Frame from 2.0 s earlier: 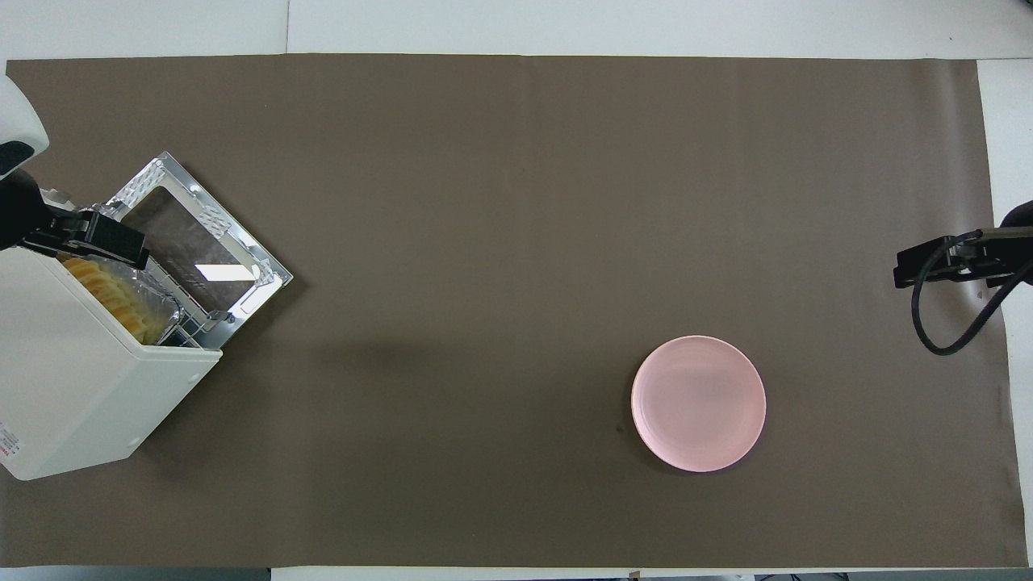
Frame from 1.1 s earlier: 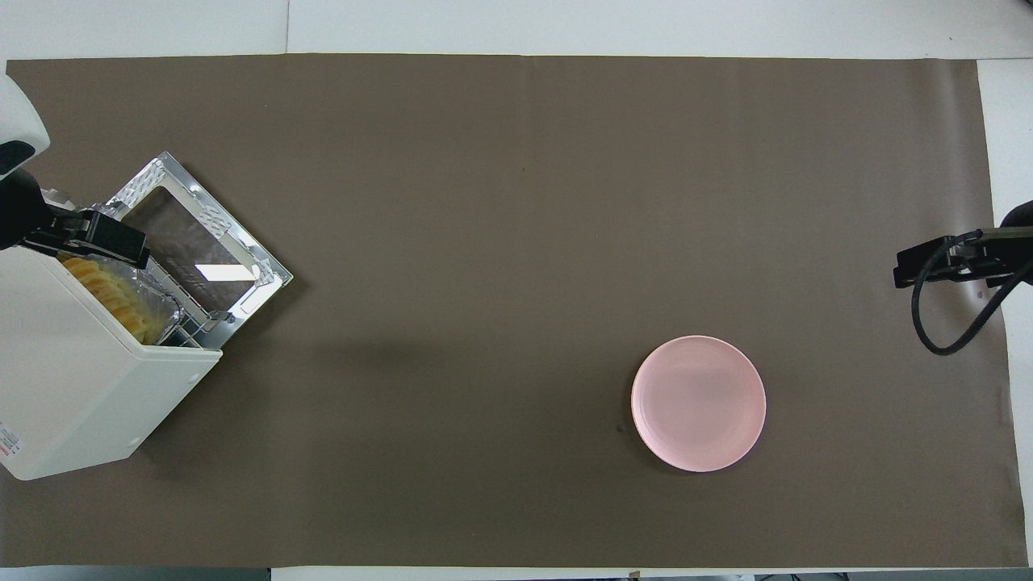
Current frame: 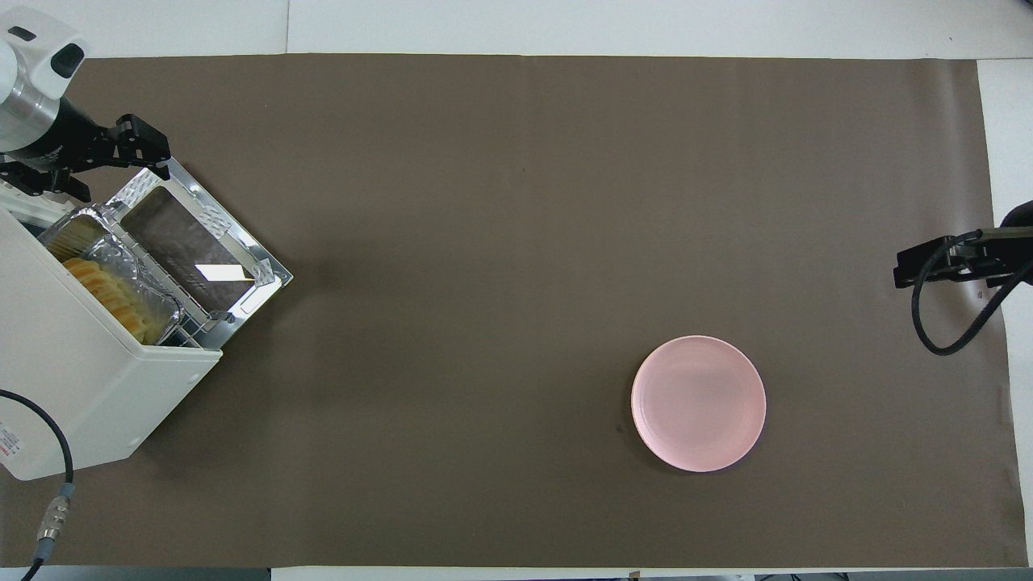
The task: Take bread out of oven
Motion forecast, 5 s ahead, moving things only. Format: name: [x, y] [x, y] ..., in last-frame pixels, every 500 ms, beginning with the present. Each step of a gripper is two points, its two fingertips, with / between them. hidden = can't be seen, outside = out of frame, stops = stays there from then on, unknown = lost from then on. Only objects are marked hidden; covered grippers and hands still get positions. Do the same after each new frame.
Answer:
foil tray: [111, 286] [111, 286] [111, 286] [111, 286] [112, 284] [151, 273] [243, 249] [414, 261] [521, 279] [555, 293] [562, 279]
ridged yellow bread: [108, 299] [108, 299] [108, 299] [108, 299] [109, 297] [147, 282] [236, 255] [401, 266] [507, 286] [543, 301] hidden
robot's left gripper: [158, 174]/[84, 195] [174, 205]/[107, 230] [179, 238]/[113, 264] [176, 244]/[121, 268] [150, 261]/[138, 265] [158, 219]/[157, 219] [337, 198]/[336, 198] [532, 254]/[531, 254] [584, 272]/[583, 271] [602, 288]/[601, 288] [597, 232]/[568, 233]

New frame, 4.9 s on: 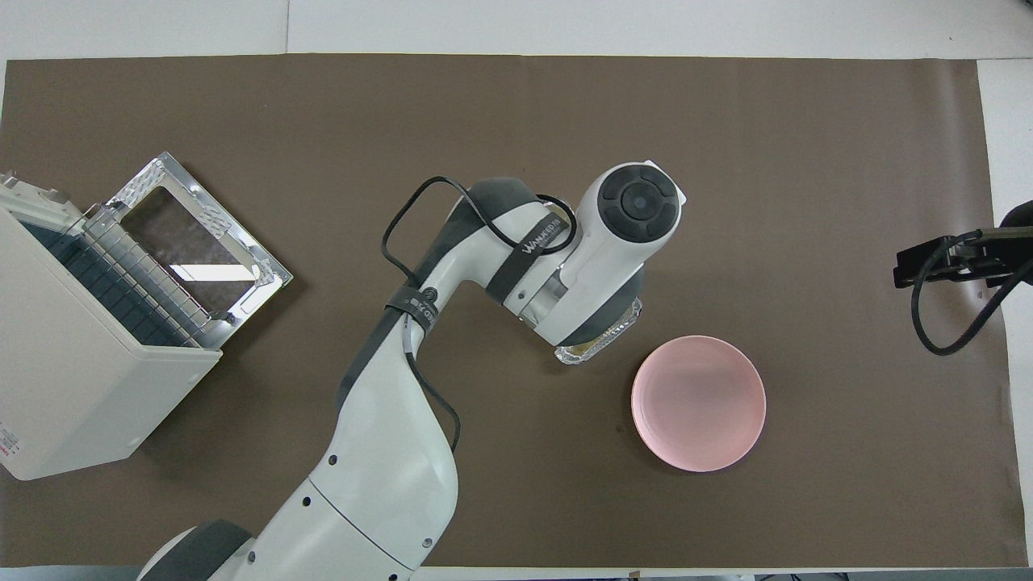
foil tray: [562, 279] [562, 279] [562, 279] [562, 279] [562, 279] [562, 279] [562, 279] [600, 244] [676, 214] [718, 216] [725, 220]
ridged yellow bread: hidden [549, 289] [549, 289] [549, 289] [549, 289] [549, 289] [549, 289] [587, 251] [659, 219] [699, 221] [707, 224]
robot's left gripper: [600, 246]/[579, 246] [559, 202]/[489, 212] [381, 192]/[307, 214] [172, 232]/[87, 237] [154, 292]/[66, 290] [146, 317]/[58, 314] [160, 313]/[75, 310] [164, 310]/[80, 306] [154, 309]/[70, 306] stops
robot's right gripper: [989, 276]/[902, 277] [984, 264]/[897, 266] [794, 230]/[720, 254] [669, 220]/[613, 251] [630, 221]/[582, 247] [621, 238]/[586, 257] [593, 256]/[590, 257] [627, 225]/[626, 226] [723, 198]/[722, 198] [758, 219]/[755, 219] [774, 199]/[728, 205]

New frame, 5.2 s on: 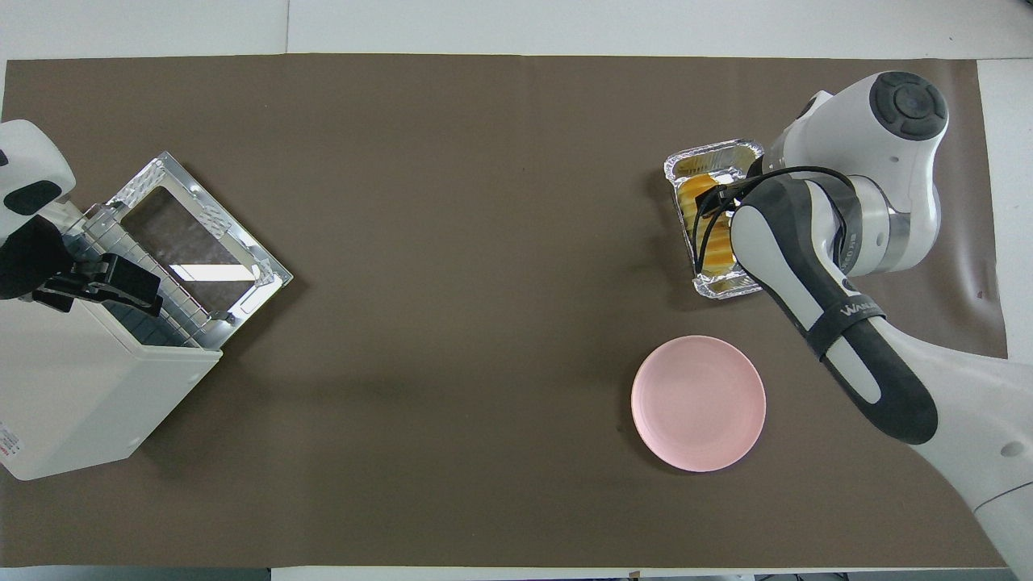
ridged yellow bread: [707, 224] [707, 224] [706, 224] [713, 221] [745, 238] [758, 306] [711, 377] [692, 389] [688, 390] stops
robot's right gripper: [764, 199]/[708, 210] [750, 211]/[697, 223] [733, 213]/[684, 226] [717, 219]/[706, 221] [747, 208]/[741, 209] [779, 304]/[772, 305] [713, 379]/[707, 380] [703, 384]/[697, 385] [720, 376]/[683, 381] [832, 271]/[756, 281] [953, 235]/[858, 244]

